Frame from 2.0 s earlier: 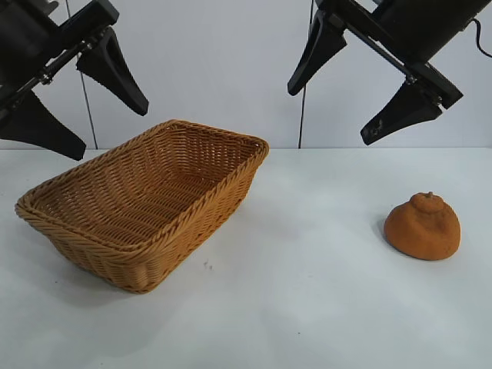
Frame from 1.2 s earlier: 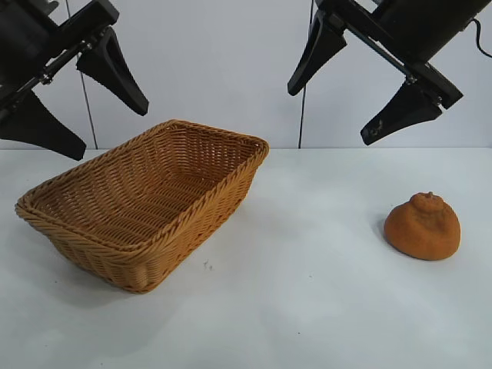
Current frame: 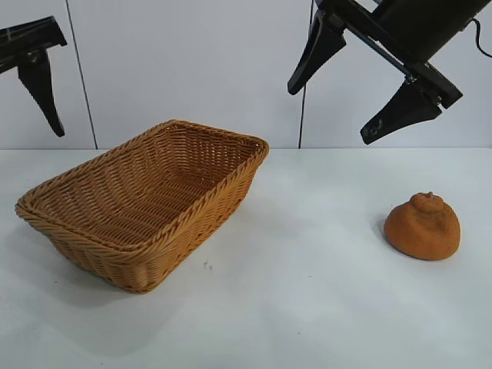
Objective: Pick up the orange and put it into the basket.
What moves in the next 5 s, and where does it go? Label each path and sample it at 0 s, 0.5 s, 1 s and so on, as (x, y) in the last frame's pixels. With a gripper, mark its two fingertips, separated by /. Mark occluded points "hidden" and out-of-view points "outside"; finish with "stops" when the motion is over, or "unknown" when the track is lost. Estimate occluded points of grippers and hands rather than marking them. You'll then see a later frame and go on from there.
woven wicker basket: (143, 204) (143, 204) (144, 204) (159, 199) (180, 180) (193, 156) (192, 175) (210, 189) (211, 213) stops
robot's left gripper: outside/(43, 142) (39, 237)/(90, 206) (62, 274)/(105, 243) (85, 259)/(92, 253) (95, 219)/(101, 215) (93, 171)/(99, 168) (85, 177)/(91, 175) (112, 185)/(118, 183) (115, 212)/(121, 210) (102, 192)/(145, 180) (43, 99)/(88, 98)

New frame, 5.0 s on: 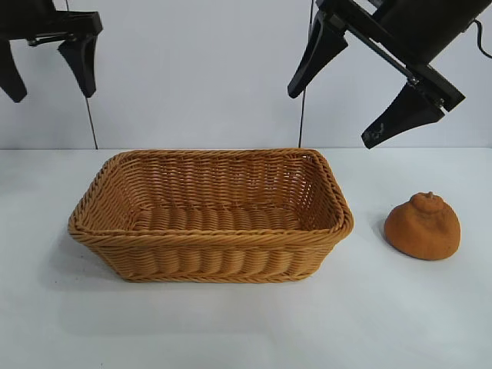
soft toy orange: (422, 227) (422, 227) (422, 227) (422, 227) (422, 227) (422, 227) (422, 227) (422, 227) (423, 226) (427, 223) (420, 119)
robot's left gripper: (34, 98)/(79, 97) outside outside outside stops
robot's right gripper: (308, 115)/(355, 145) (308, 116)/(355, 146) (308, 116)/(355, 146) (308, 115)/(355, 145) (311, 110)/(358, 138) (366, 95)/(418, 108) (441, 95)/outside (448, 110)/outside (415, 205)/(465, 217) (431, 243)/(437, 245) (434, 135)/(437, 136)

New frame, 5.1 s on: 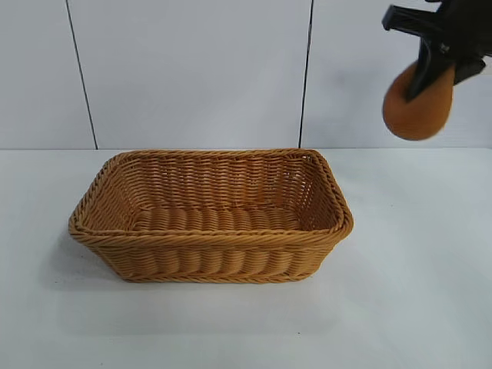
soft toy orange: (418, 101) (271, 112) (211, 203) (215, 216) stops
robot's right gripper: (421, 117)/(425, 118) (270, 121)/(273, 122) (210, 206)/(214, 207) (187, 205)/(234, 207) (224, 146)/(270, 140) (314, 133)/(359, 130) (418, 126)/(467, 127) (451, 144)/outside outside outside outside

